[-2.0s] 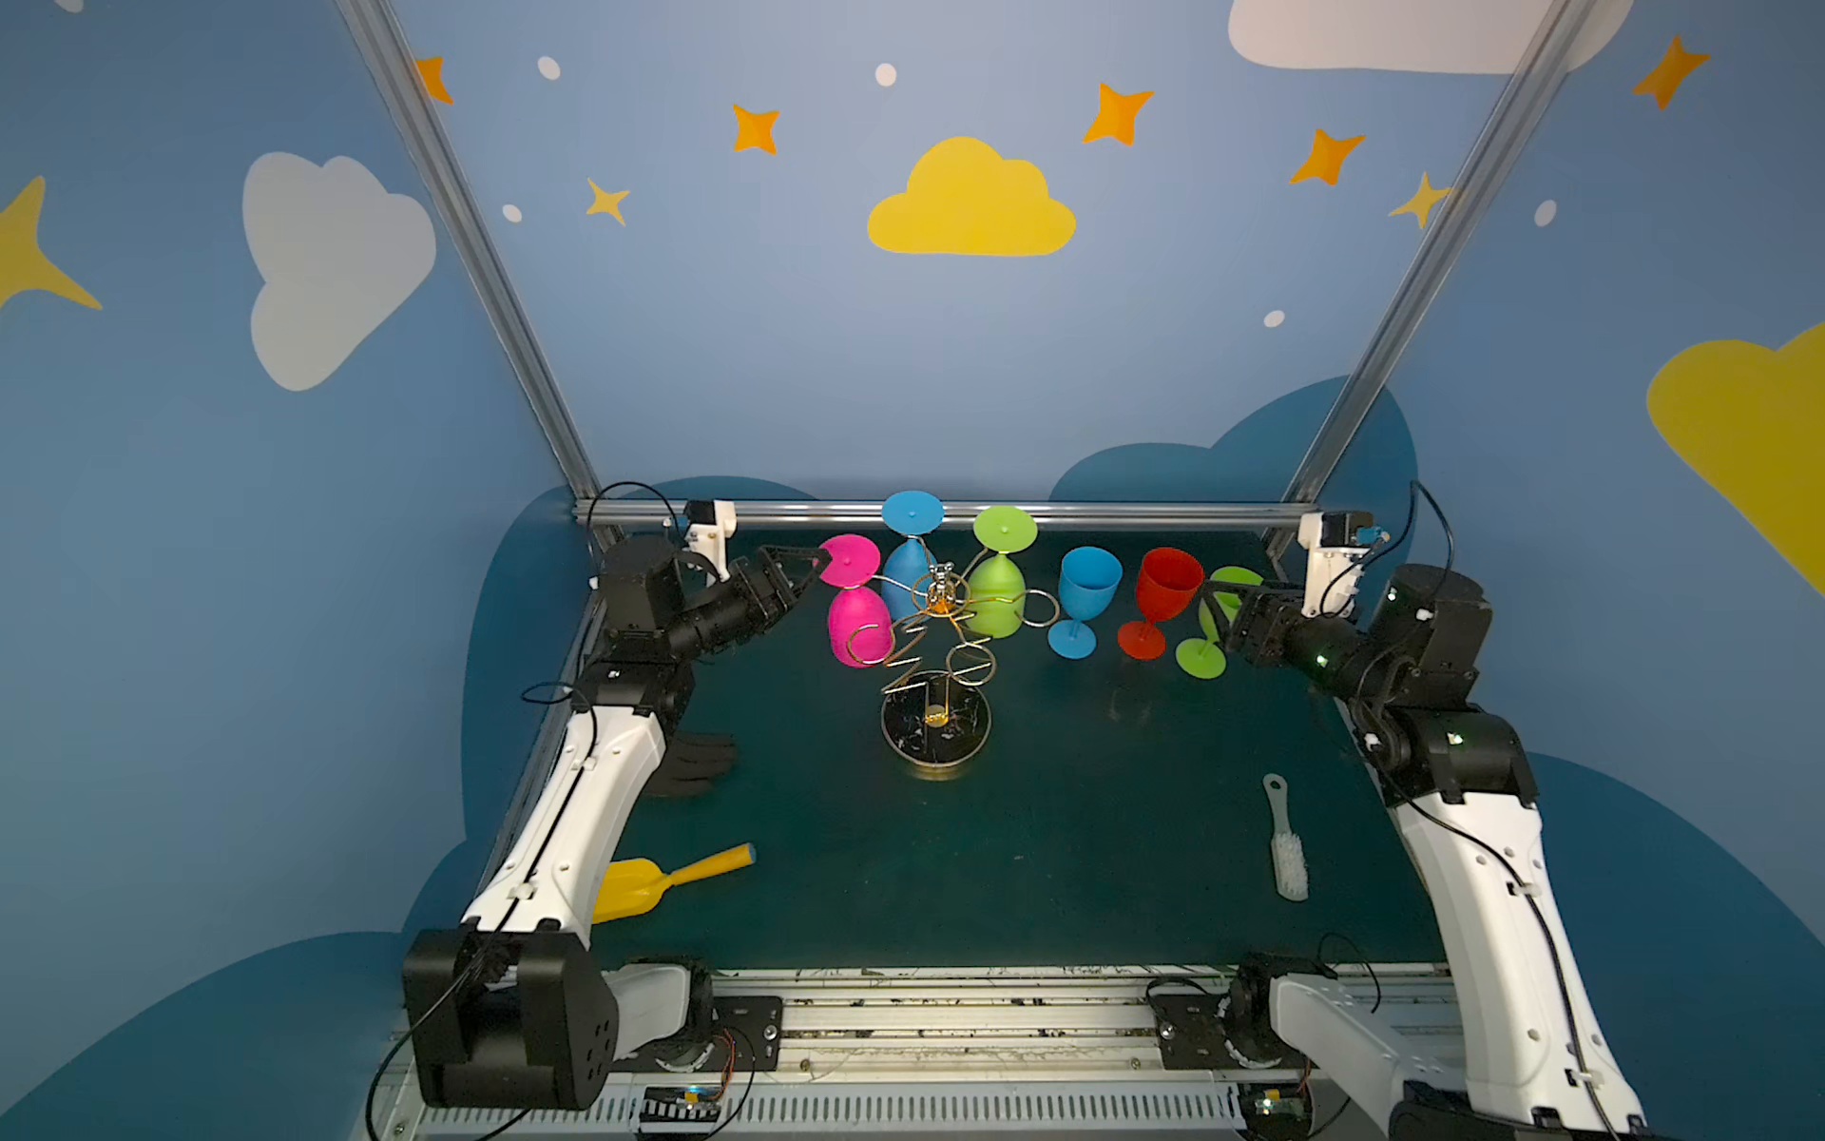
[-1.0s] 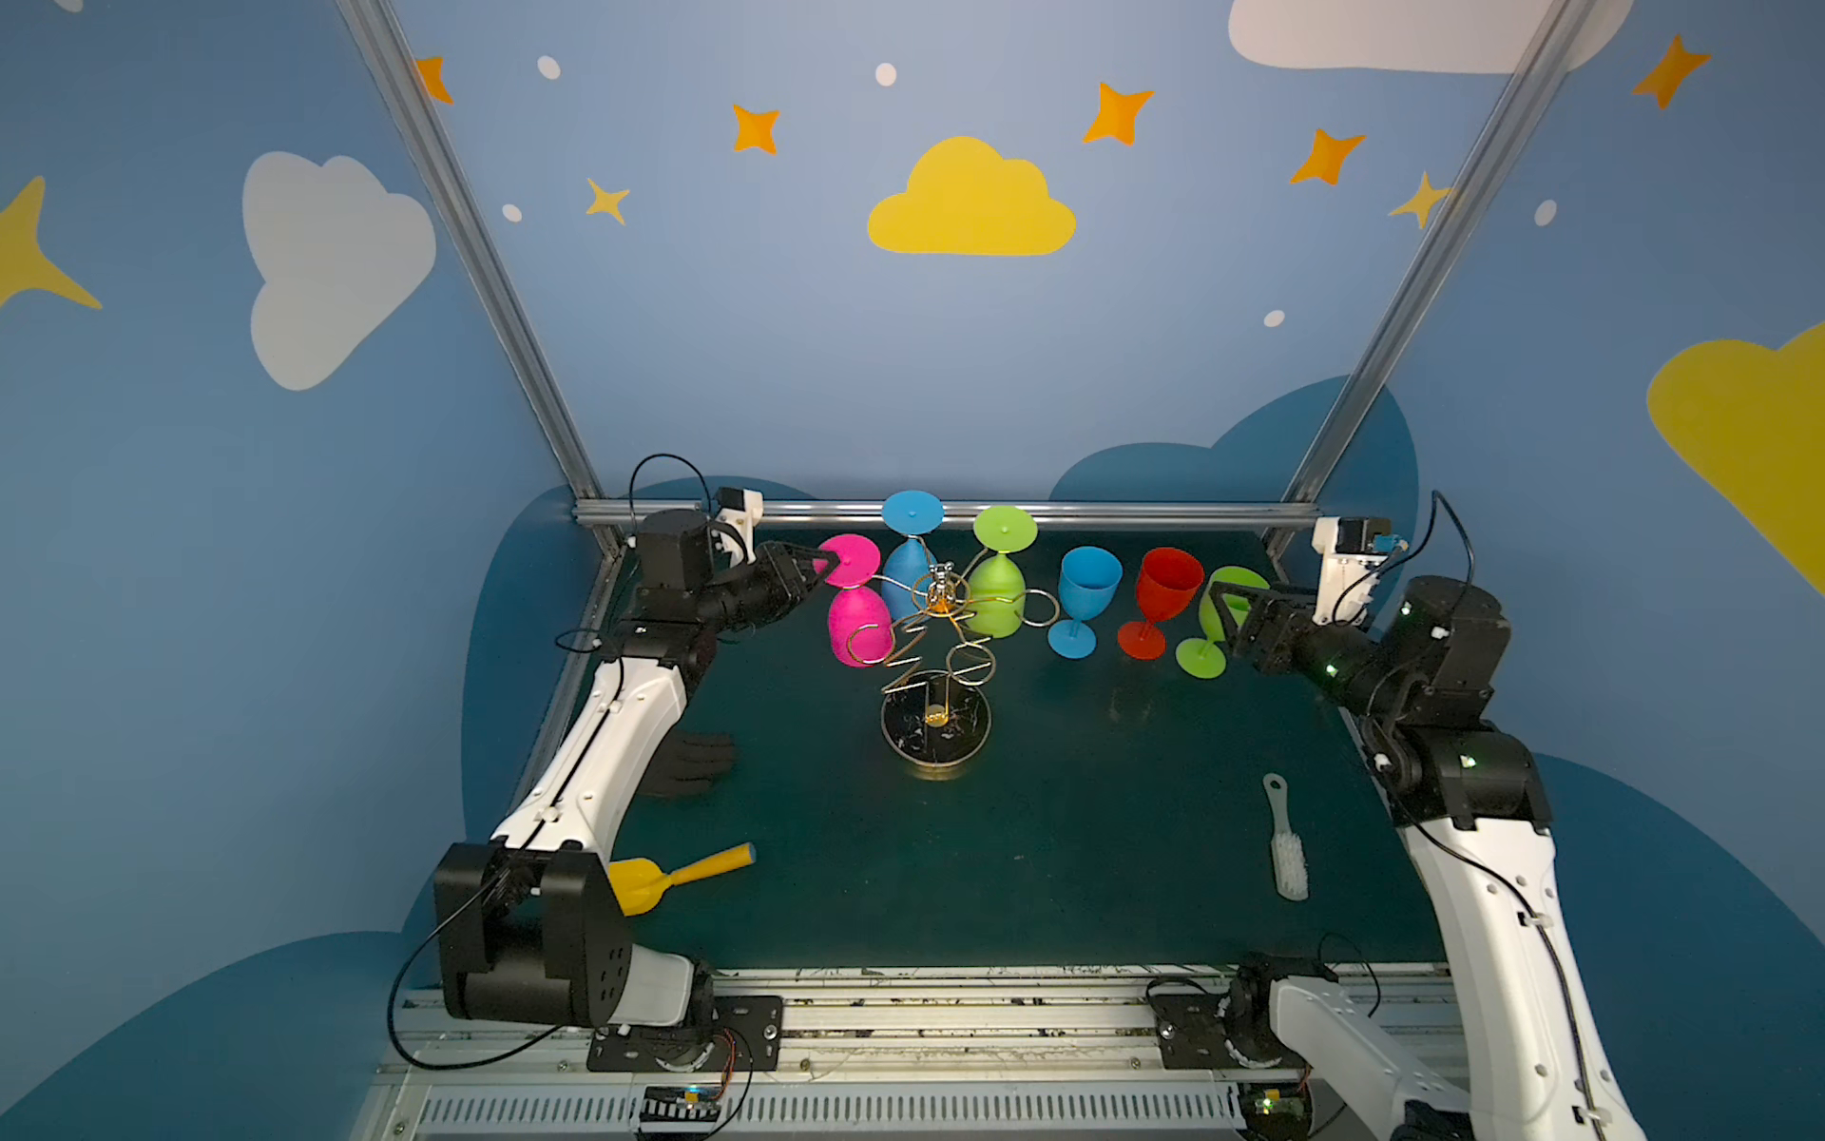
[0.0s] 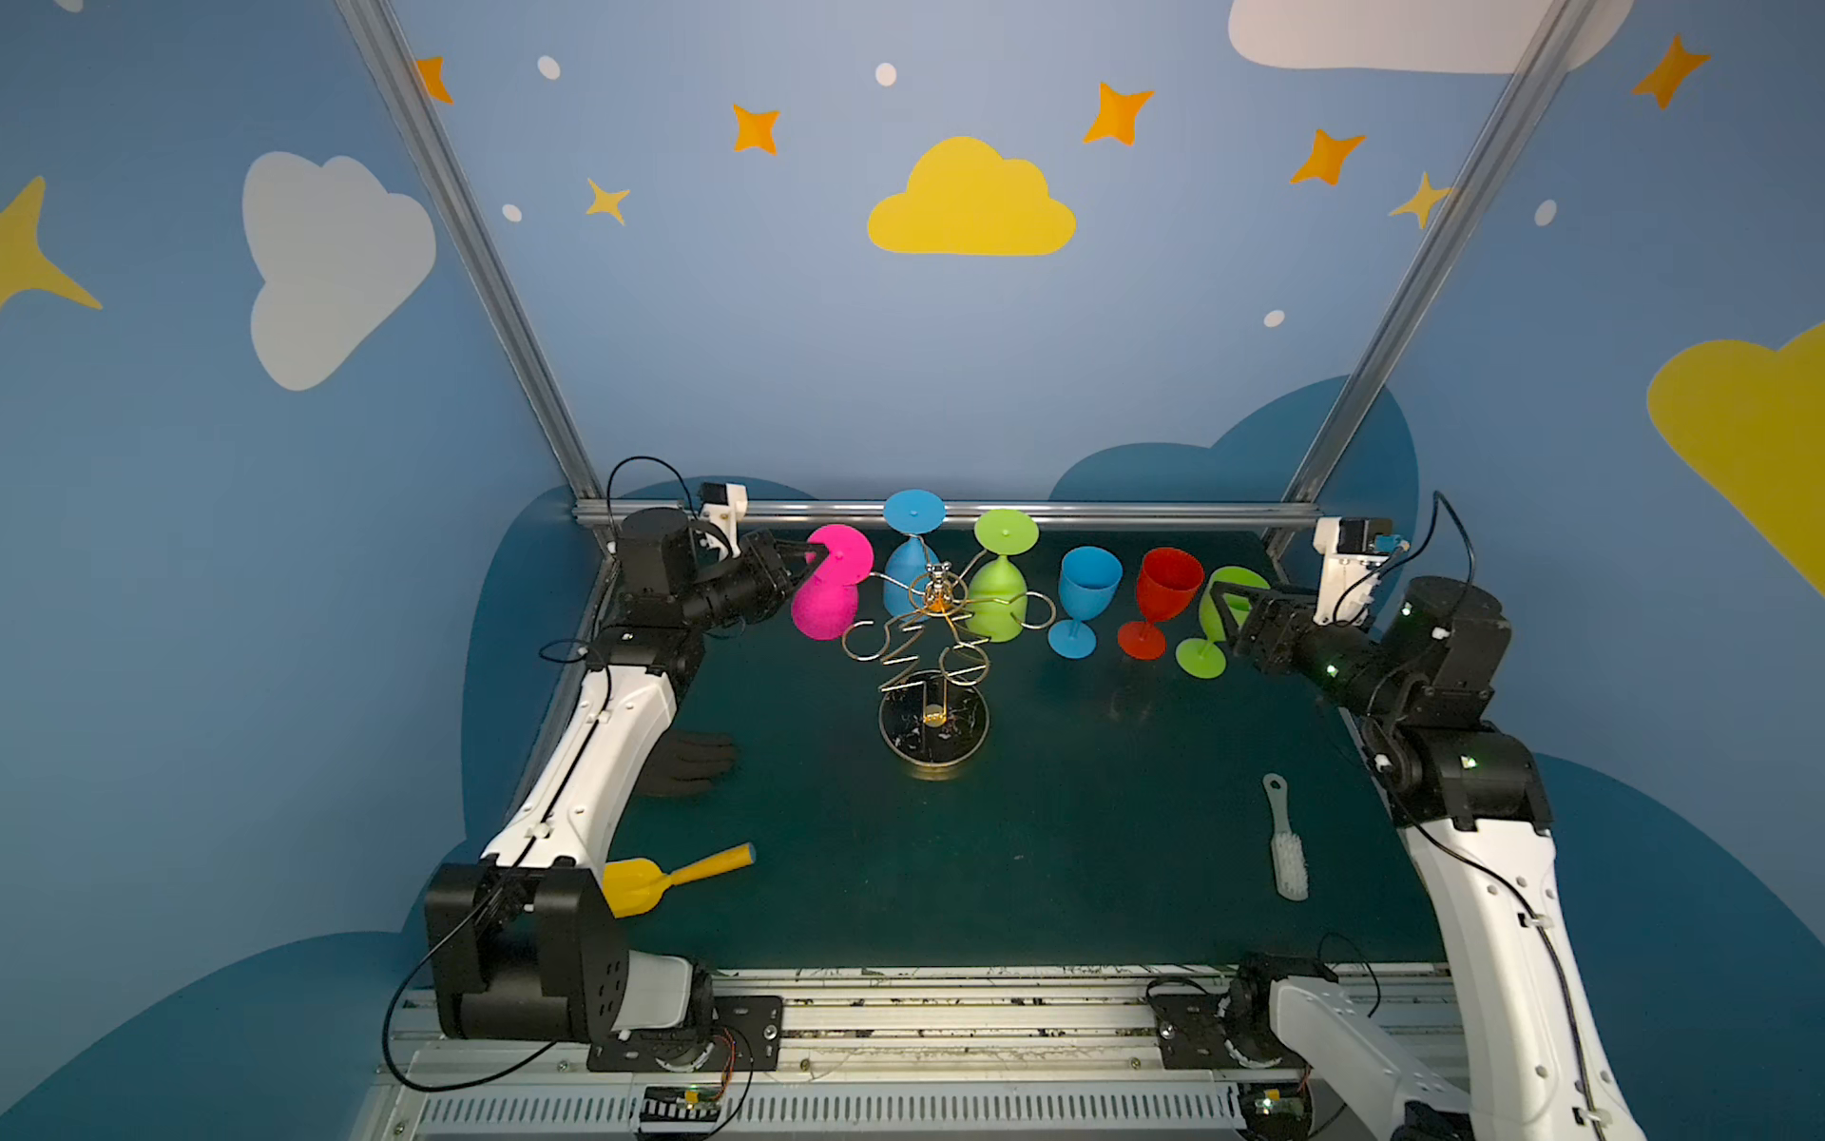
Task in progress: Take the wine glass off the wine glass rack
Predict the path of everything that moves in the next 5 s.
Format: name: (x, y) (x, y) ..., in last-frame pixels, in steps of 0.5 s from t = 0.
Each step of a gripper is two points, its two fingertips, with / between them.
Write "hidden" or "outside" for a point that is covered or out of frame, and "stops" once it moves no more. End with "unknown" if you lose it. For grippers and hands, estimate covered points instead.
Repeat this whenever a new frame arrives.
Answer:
pink wine glass: (827, 590) (835, 585) (850, 590) (870, 596) (870, 583) (853, 566) (788, 521) (775, 458) (902, 456) (983, 499) (1004, 514)
left gripper: (827, 545)/(827, 553) (827, 539)/(827, 548) (844, 545)/(844, 553) (864, 551)/(864, 559) (866, 537)/(866, 546) (850, 520)/(850, 529) (773, 479)/(773, 487) (739, 412)/(739, 421) (856, 401)/(856, 410) (941, 434)/(941, 442) (965, 450)/(965, 459)
right gripper: (1209, 590)/(1223, 582) (1209, 590)/(1223, 582) (1212, 590)/(1226, 582) (1212, 590)/(1226, 582) (1212, 593)/(1226, 584) (1214, 595)/(1228, 587) (1203, 594)/(1219, 584) (1150, 581)/(1179, 557) (1066, 571)/(1115, 517) (1013, 568)/(1063, 496) (988, 551)/(1041, 481)

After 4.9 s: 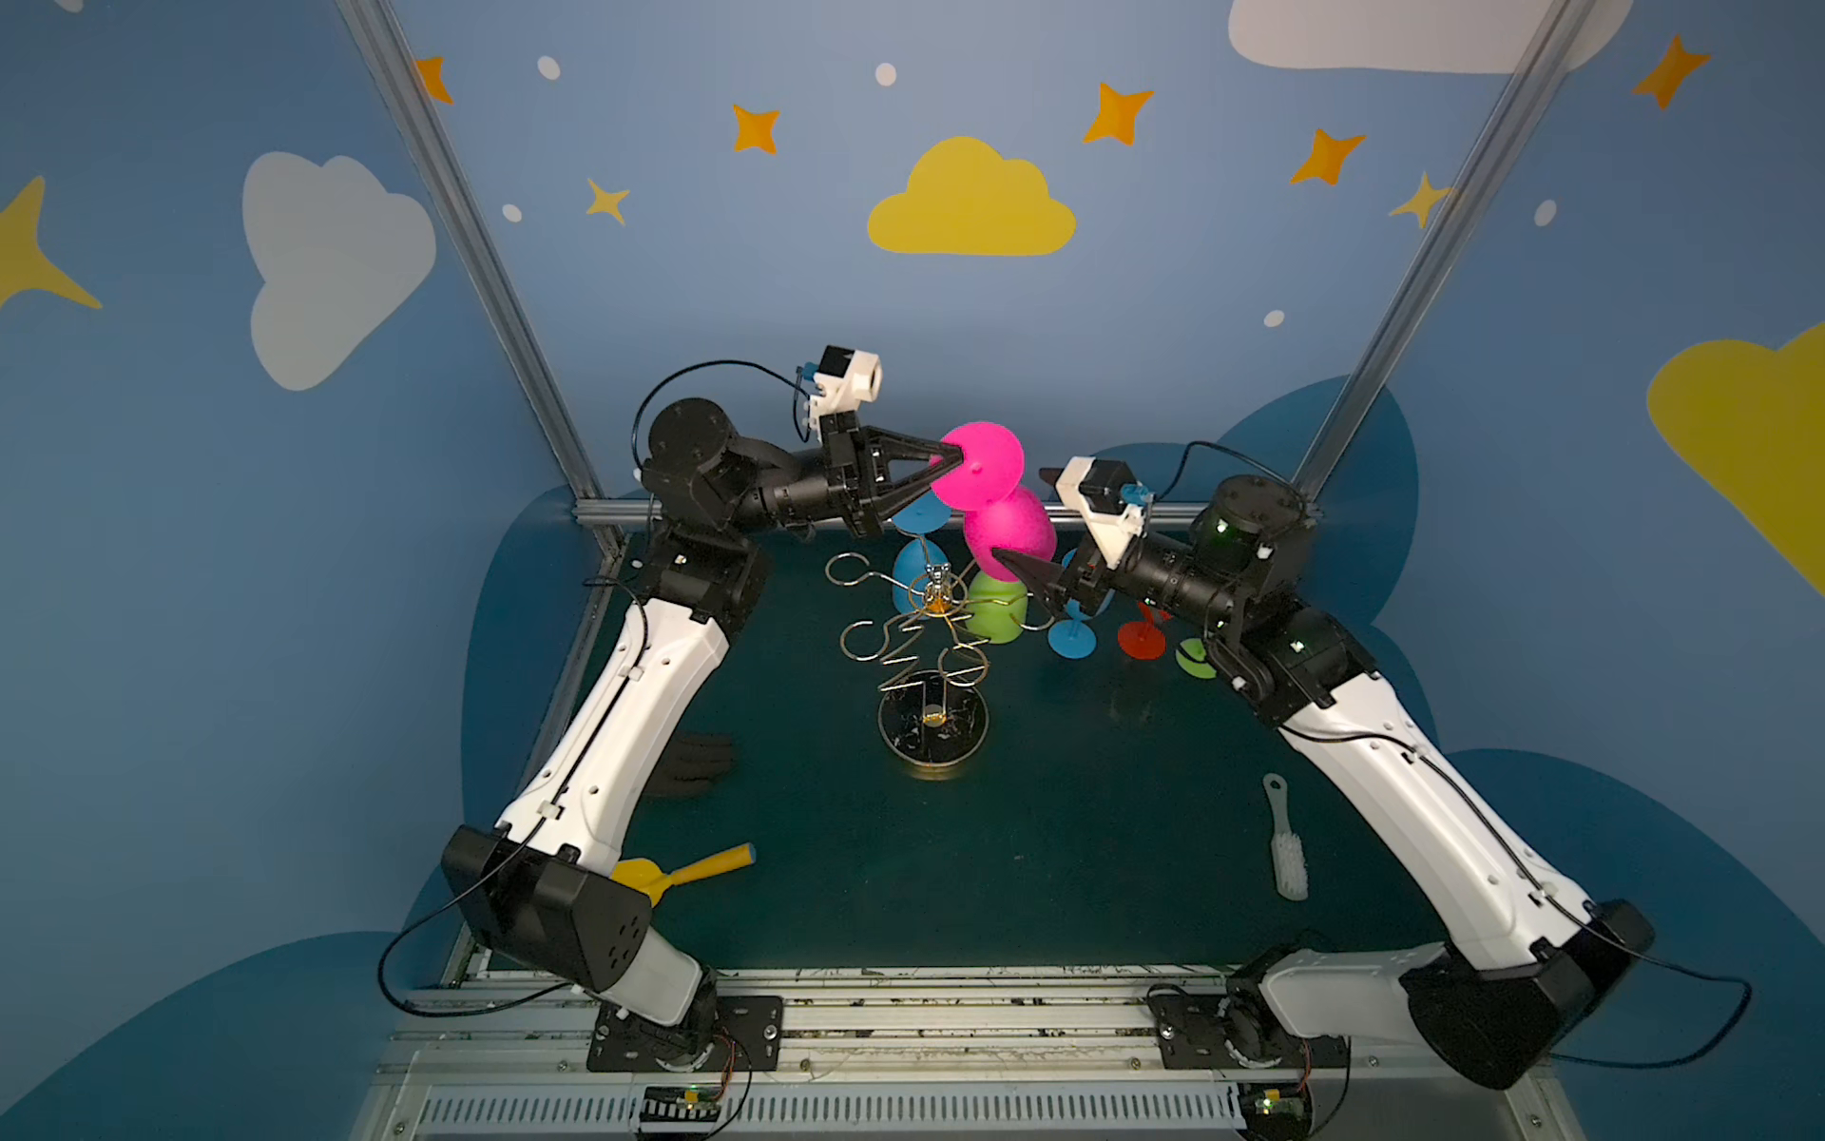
pink wine glass: (1004, 516) (1012, 508) (1037, 510) (1072, 529) (1077, 549) (1048, 561) (1021, 580) (1024, 568) (1027, 556) (1014, 554) (1011, 553)
left gripper: (964, 451)/(964, 459) (966, 448)/(966, 458) (965, 446)/(963, 469) (938, 471)/(955, 502) (923, 481)/(956, 529) (940, 471)/(971, 531) (947, 476)/(974, 532) (936, 491)/(956, 523) (924, 505)/(938, 513) (910, 513)/(922, 522) (906, 516)/(917, 525)
right gripper: (992, 551)/(1044, 479) (979, 552)/(1038, 488) (1000, 557)/(1065, 505) (1035, 582)/(1101, 541) (1046, 608)/(1107, 574) (1018, 614)/(1081, 588) (997, 628)/(1060, 596) (1006, 616)/(1072, 583) (1015, 605)/(1084, 570) (1064, 584)/(1096, 556) (1077, 569)/(1090, 547)

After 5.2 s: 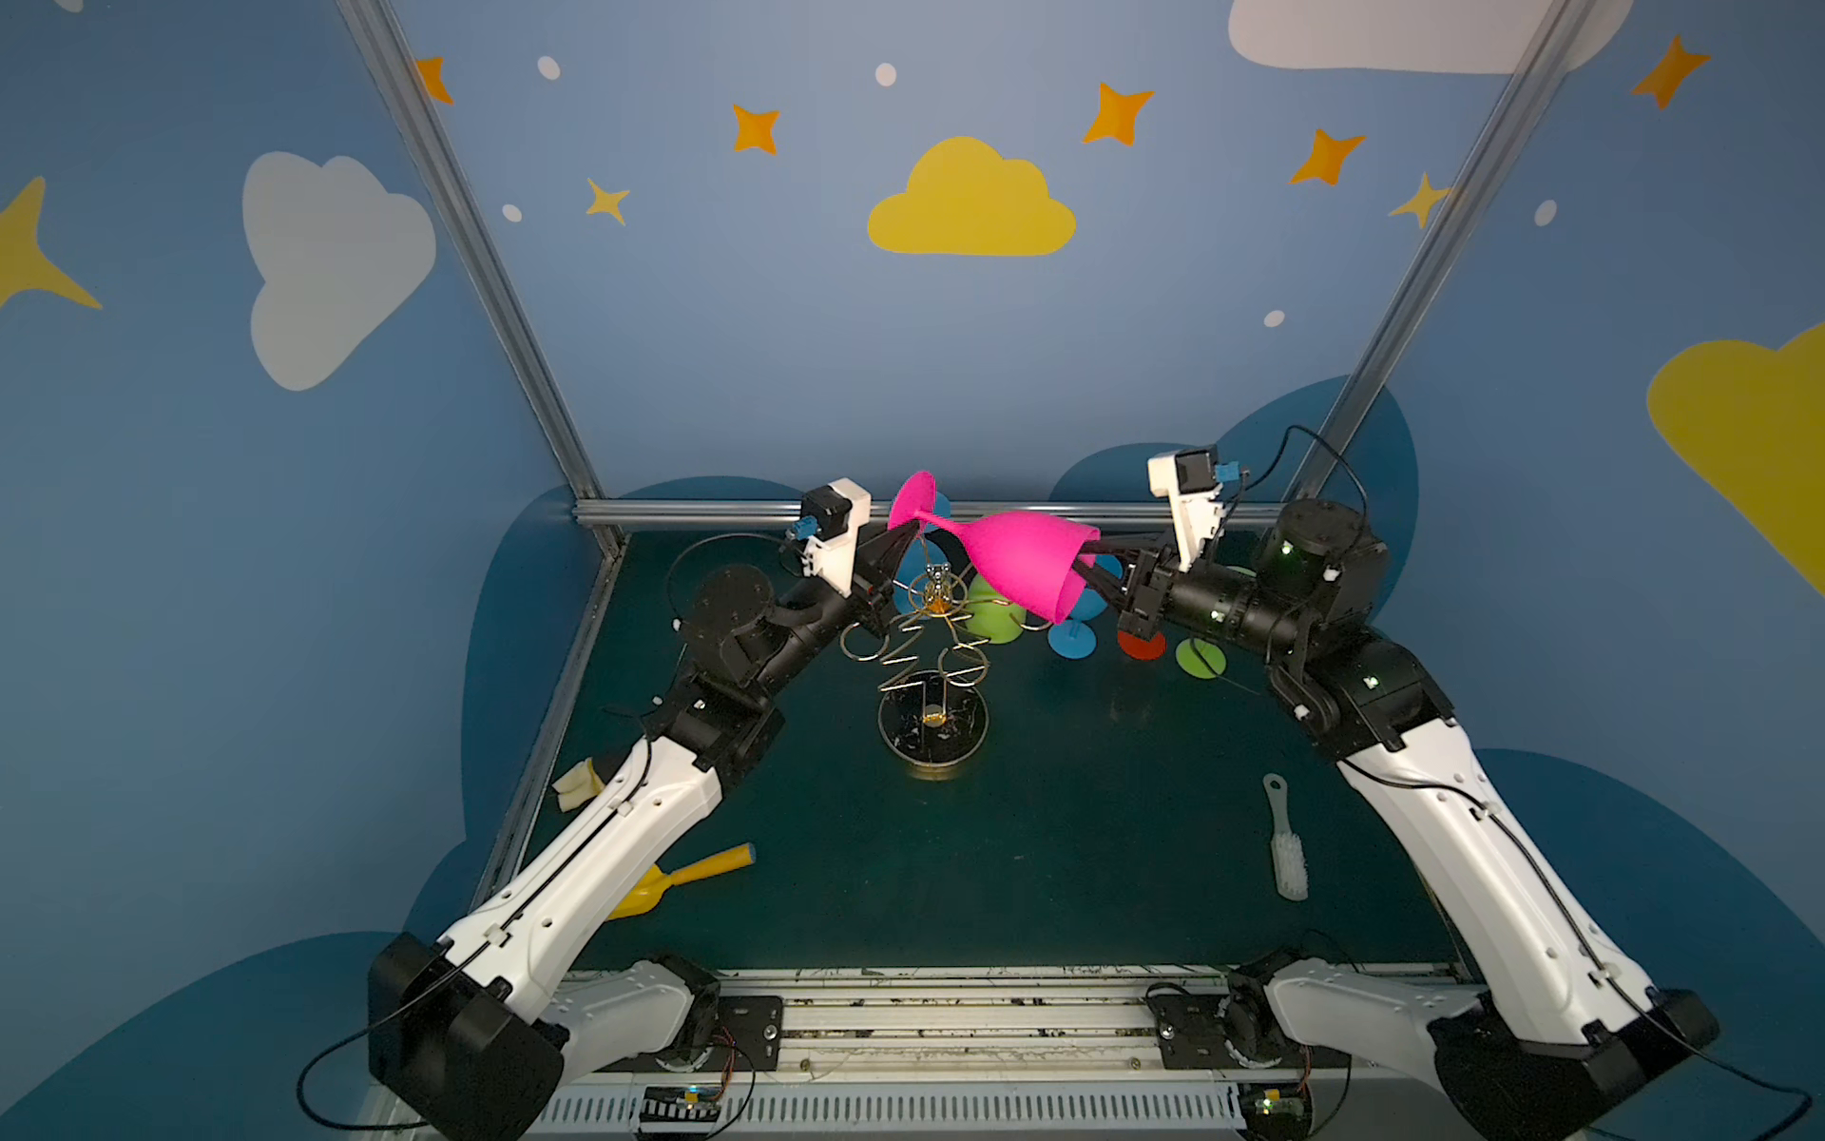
pink wine glass: (1012, 553) (1086, 582) (1160, 610) (1168, 633) (1134, 650) (1098, 665) stops
left gripper: (907, 516)/(918, 525) (847, 540)/(875, 539) (788, 564)/(833, 553) (734, 590)/(791, 575) (683, 619)/(751, 603) (639, 642)/(716, 625) stops
right gripper: (1072, 565)/(1084, 545) (1141, 587)/(1149, 571) (1210, 610)/(1214, 597) (1209, 625)/(1211, 614) (1161, 636)/(1162, 625) (1117, 645)/(1117, 633) (1122, 615)/(1127, 595) (1107, 577)/(1118, 557) (1062, 538)/(1075, 526) (1028, 526)/(1036, 514) (1016, 528)/(1018, 520)

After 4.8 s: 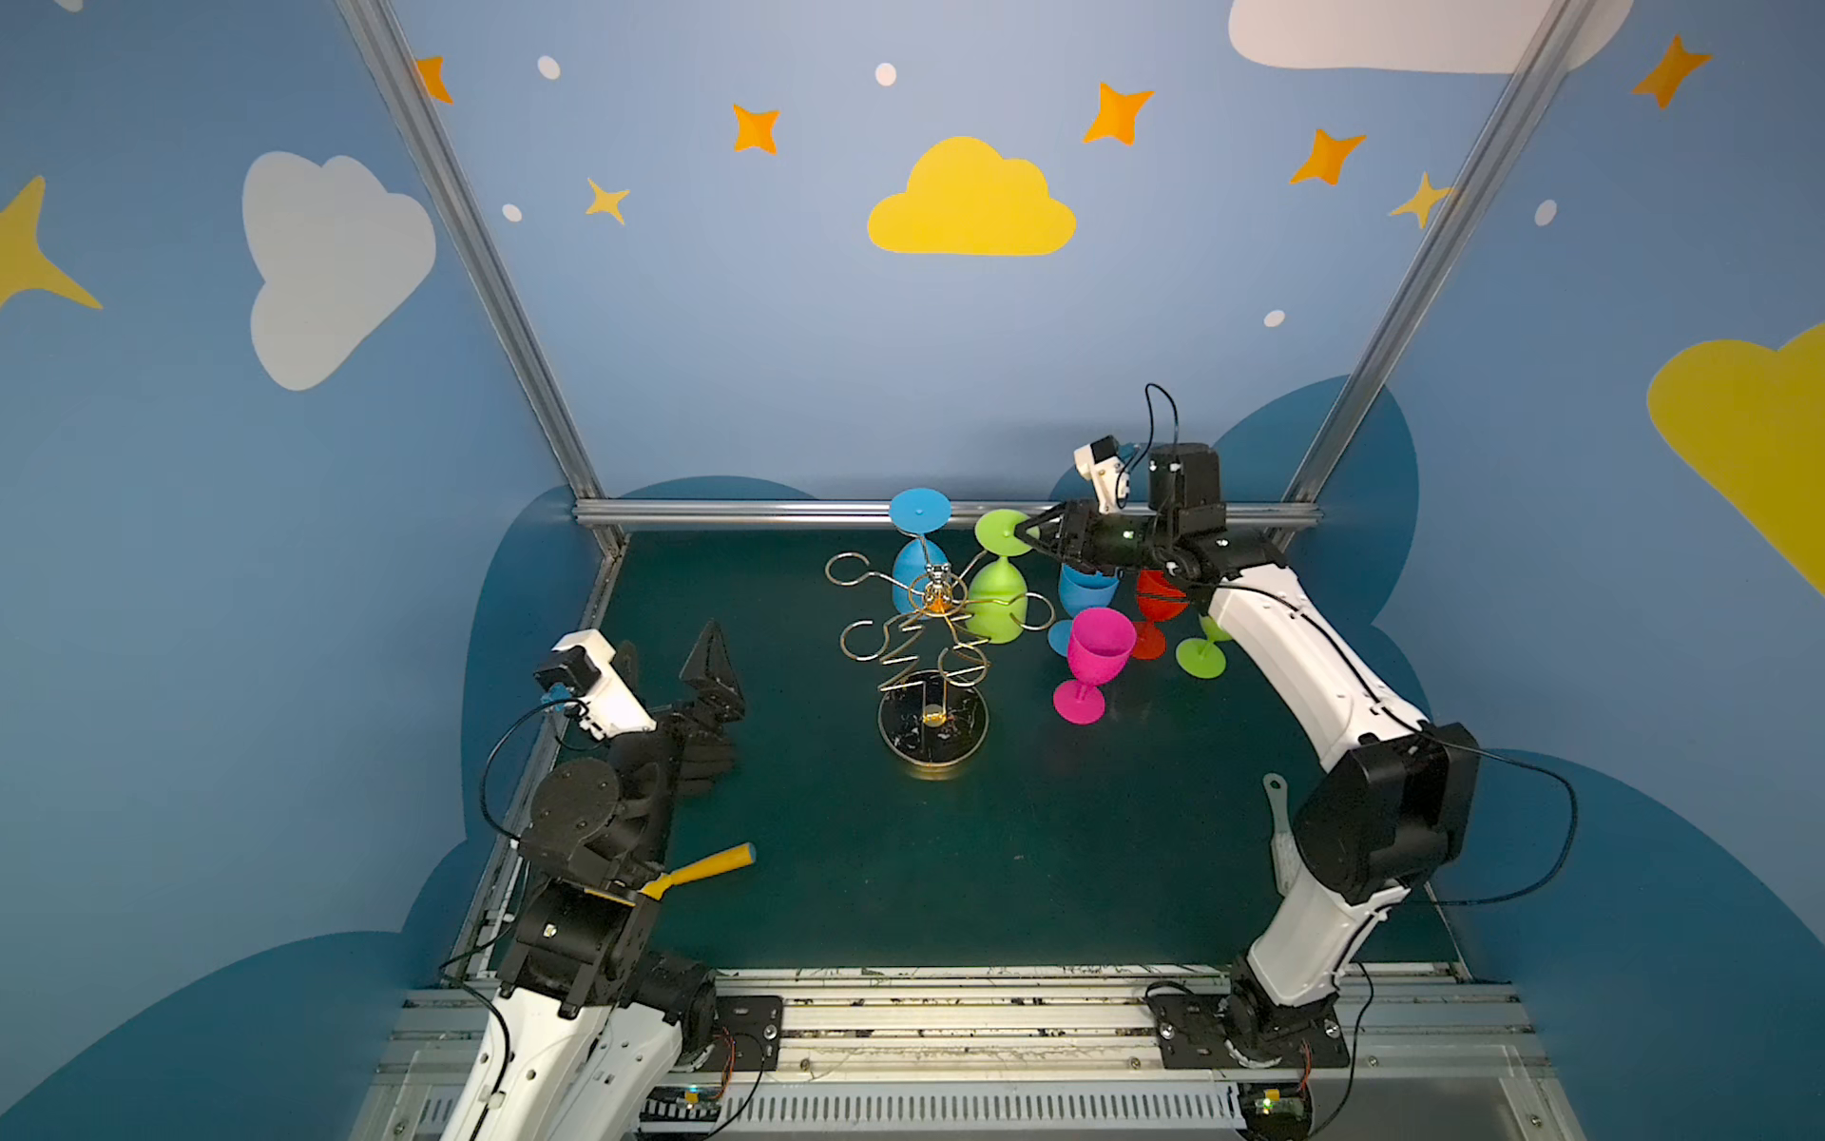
green wine glass: (998, 585) (1011, 555) (1004, 559) (997, 580) (1035, 573) (1084, 525) (1101, 483) (1031, 502) (1004, 524) stops
left gripper: (633, 642)/(713, 622) (633, 642)/(713, 622) (633, 640)/(711, 620) (633, 639)/(710, 619) (648, 618)/(727, 602) (771, 552)/(821, 552) (924, 507)/(933, 518) (989, 524)/(989, 533) (1000, 516)/(1000, 525) (1000, 500)/(1000, 508) (997, 489)/(997, 498)
right gripper: (1015, 533)/(1018, 525) (1018, 520)/(1018, 512) (1012, 523)/(1012, 515) (1008, 543)/(1008, 534) (1048, 536)/(1048, 527) (1104, 505)/(1104, 497) (1126, 489)/(1126, 480) (1057, 513)/(1057, 505) (1025, 524)/(1029, 511) (1051, 570)/(1090, 530) (1040, 581)/(1102, 515)

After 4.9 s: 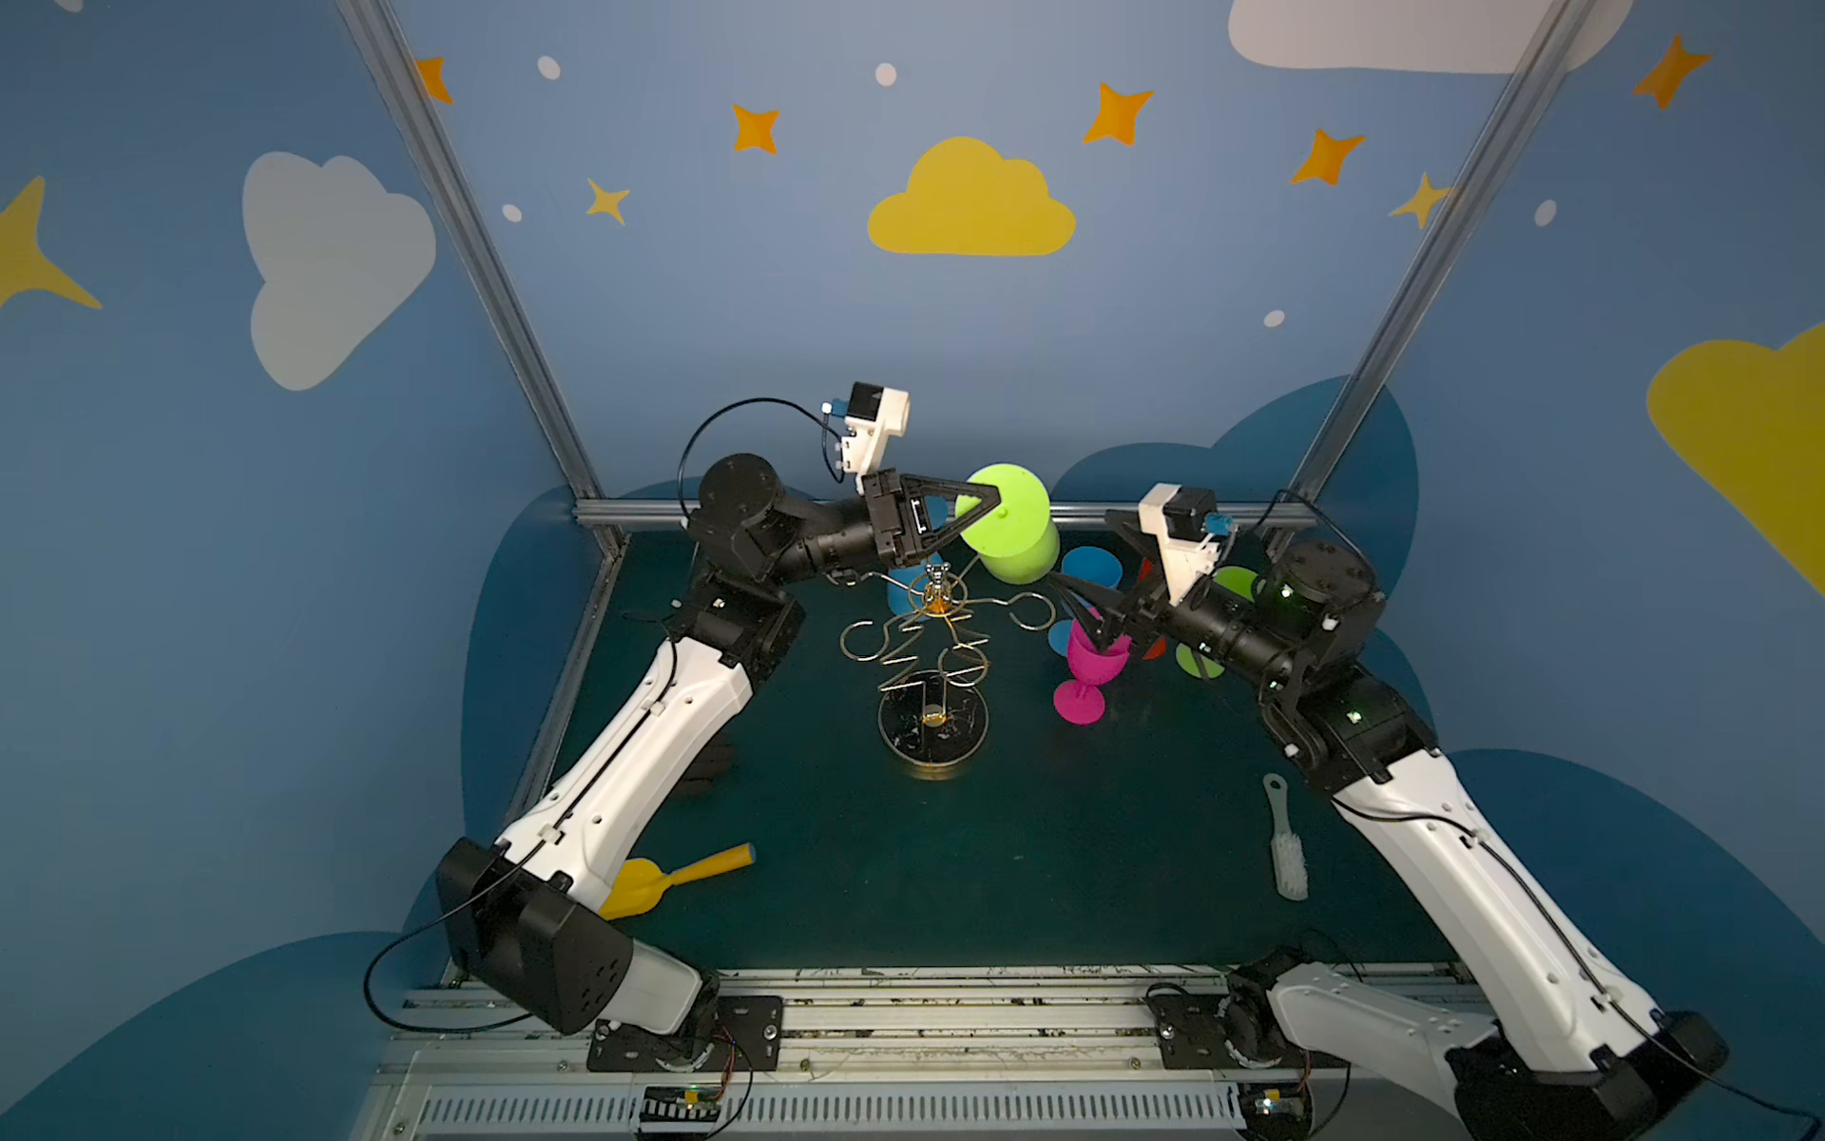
green wine glass: (1015, 533) (1012, 529) (1009, 525) (1009, 525) (1012, 522) (1015, 525) (1081, 545) (1079, 567) (1066, 587) (1046, 605) (1044, 610)
left gripper: (998, 491)/(998, 499) (995, 483)/(995, 492) (992, 476)/(992, 485) (992, 474)/(992, 482) (992, 476)/(992, 485) (992, 465)/(987, 491) (958, 476)/(964, 491) (956, 485)/(986, 533) (970, 494)/(1000, 553) (995, 504)/(1008, 556) (998, 522)/(1002, 541)
right gripper: (1044, 582)/(1106, 516) (1023, 576)/(1087, 512) (1003, 570)/(1068, 508) (987, 568)/(1052, 505) (981, 559)/(1046, 502) (990, 568)/(1052, 513) (1049, 588)/(1115, 553) (1051, 606)/(1115, 580) (1040, 623)/(1103, 598) (1021, 640)/(1083, 612) (1021, 639)/(1085, 610)

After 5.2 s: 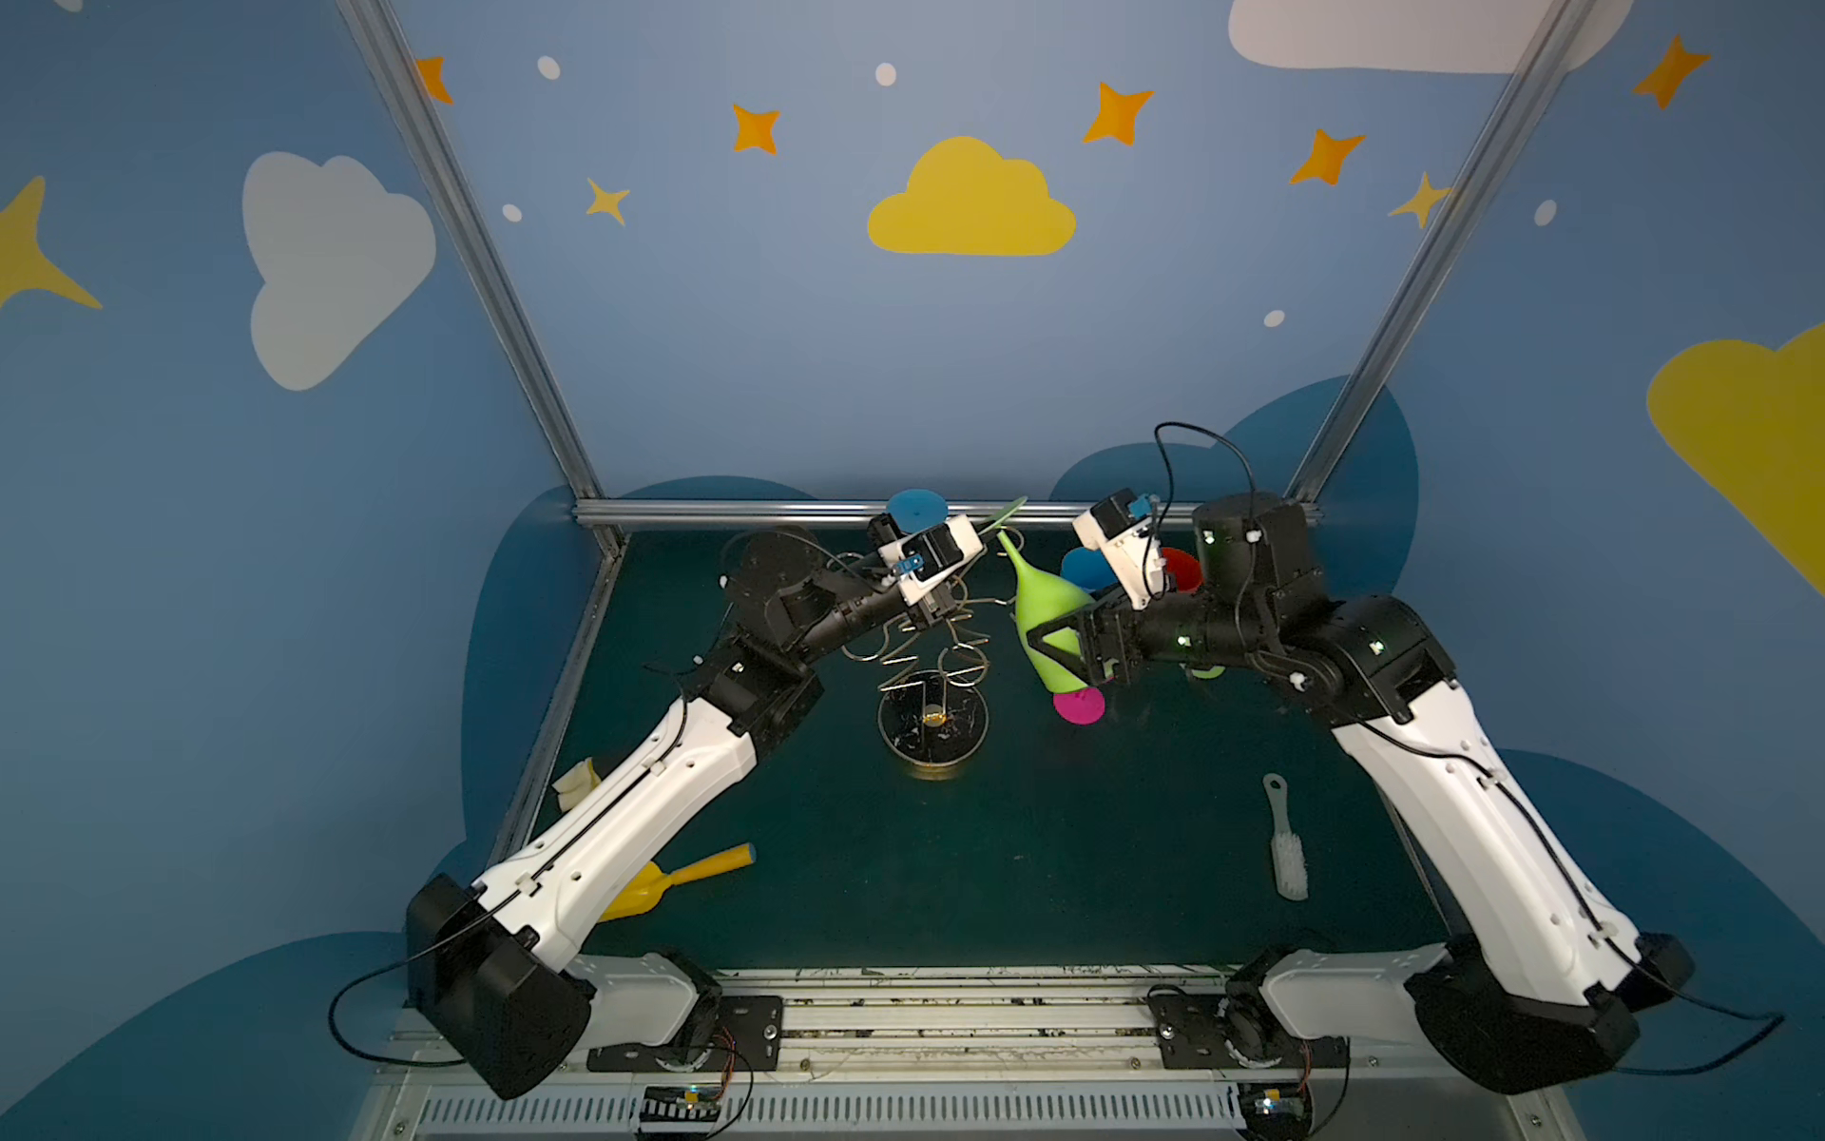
green wine glass: (1046, 610) (1041, 610) (1052, 599) (1058, 613) (1061, 605) (1158, 605) (1146, 742) (1163, 739) (1171, 708) (1165, 679) (1166, 673)
left gripper: (990, 525)/(995, 533) (955, 536)/(964, 545) (950, 542)/(961, 548) (961, 551)/(969, 559) (967, 556)/(975, 568) (853, 531)/(918, 545) (733, 533)/(810, 533) (690, 551)/(773, 542) (664, 560)/(747, 551) (645, 569)/(730, 560) (644, 550)/(725, 541)
right gripper: (1027, 636)/(1092, 608) (1084, 593)/(1132, 545) (1129, 616)/(1172, 585) (1121, 625)/(1144, 588) (1121, 610)/(1132, 596) (1223, 613)/(1232, 602) (1195, 733)/(1200, 722) (1189, 716)/(1186, 702) (1187, 683)/(1182, 668) (1182, 660)/(1176, 648) (1187, 652)/(1177, 626)

